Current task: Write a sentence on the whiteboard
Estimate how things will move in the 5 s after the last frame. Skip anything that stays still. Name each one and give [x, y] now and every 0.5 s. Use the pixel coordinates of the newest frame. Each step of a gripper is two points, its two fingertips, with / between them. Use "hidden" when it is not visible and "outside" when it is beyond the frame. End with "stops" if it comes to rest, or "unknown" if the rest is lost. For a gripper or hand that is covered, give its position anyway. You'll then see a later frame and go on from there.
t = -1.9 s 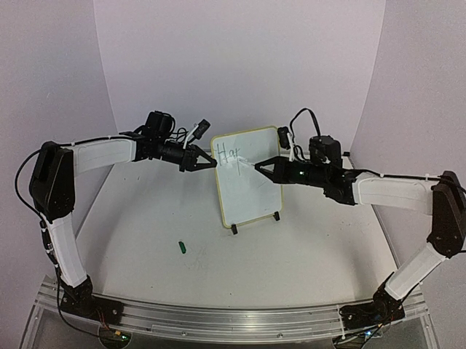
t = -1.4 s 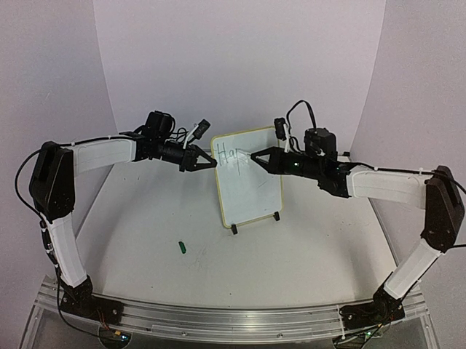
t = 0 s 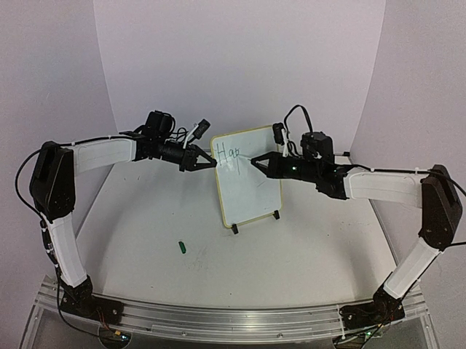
white marker pen: [250, 159] [254, 153] [253, 153] [255, 168] [257, 177] [255, 166] [253, 156] [254, 158] [254, 162] [254, 161] [261, 153]
right gripper: [251, 159]/[250, 163] [256, 153]/[256, 156] [255, 153]/[254, 156] [257, 168]/[257, 171] [258, 176]/[258, 180] [256, 165]/[256, 169] [254, 156]/[254, 159] [256, 158]/[256, 161] [256, 162]/[255, 165] [256, 161]/[255, 165] [263, 152]/[262, 156]

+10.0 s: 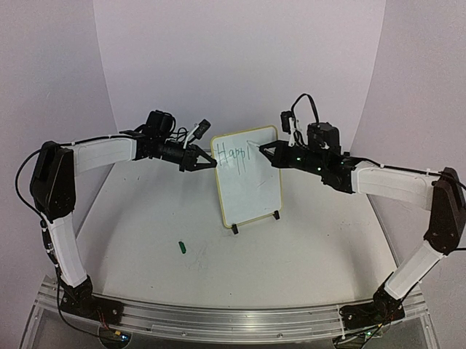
white marker pen: [258, 147] [258, 147] [262, 148] [261, 151] [261, 160] [261, 160] [261, 155] [261, 151] [263, 152] [264, 158] [268, 156]
right gripper: [260, 146]/[259, 150] [261, 147]/[260, 151] [264, 148]/[264, 152] [263, 151]/[262, 155] [263, 160]/[262, 164] [262, 159]/[261, 163] [262, 154]/[261, 157] [263, 151]/[262, 155] [265, 151]/[264, 155] [266, 158]/[266, 161] [269, 156]/[269, 160]

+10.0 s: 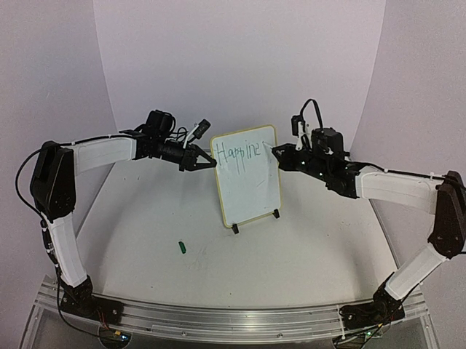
white marker pen: [271, 148] [271, 152] [273, 157] [269, 160] [277, 150] [277, 145] [275, 147] [275, 153] [277, 157] [279, 160] [287, 156]
right gripper: [272, 148]/[272, 152] [273, 152]/[272, 156] [274, 157]/[273, 161] [271, 160]/[270, 164] [278, 150]/[277, 153] [278, 144]/[277, 148] [276, 147]/[275, 151] [276, 153]/[275, 157] [279, 157]/[278, 161] [281, 160]/[280, 164] [288, 156]/[287, 160]

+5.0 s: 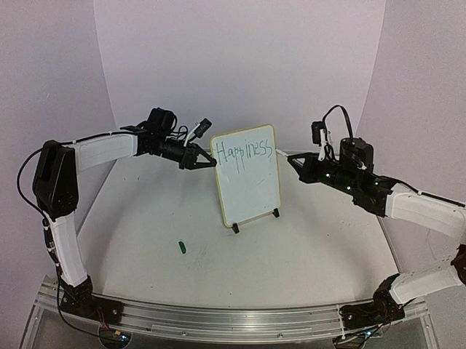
white marker pen: [287, 156] [262, 175] [238, 190] [237, 190] [237, 190] [239, 196] [239, 192] [236, 184] [235, 185] [239, 187] [240, 188]
right gripper: [288, 156]/[287, 160] [264, 174]/[264, 179] [238, 188]/[238, 192] [237, 190]/[237, 193] [238, 189]/[238, 193] [239, 195]/[239, 198] [240, 191]/[240, 195] [238, 183]/[237, 186] [237, 184]/[236, 188] [240, 185]/[240, 189] [240, 186]/[240, 190]

